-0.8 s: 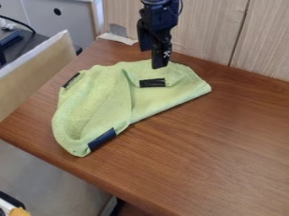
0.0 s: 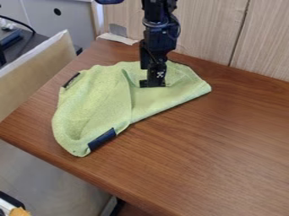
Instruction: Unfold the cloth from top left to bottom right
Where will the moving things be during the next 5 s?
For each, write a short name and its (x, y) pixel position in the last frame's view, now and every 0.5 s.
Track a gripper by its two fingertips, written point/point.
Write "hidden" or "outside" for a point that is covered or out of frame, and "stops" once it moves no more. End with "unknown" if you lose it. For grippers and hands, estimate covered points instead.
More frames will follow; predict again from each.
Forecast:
green cloth with black tape: (120, 98) (120, 98) (120, 98) (120, 98) (121, 98) (123, 99) (127, 101) (132, 109) (137, 119) (141, 127) (141, 128)
black robot gripper: (155, 86)/(146, 69) (155, 86)/(148, 73) (155, 85)/(149, 78) (155, 85)/(150, 81) (162, 84)/(157, 81) (173, 95)/(168, 92) (187, 117)/(181, 114) (196, 144)/(189, 139) (202, 164)/(195, 159) (210, 175)/(202, 167) (211, 178)/(202, 157)

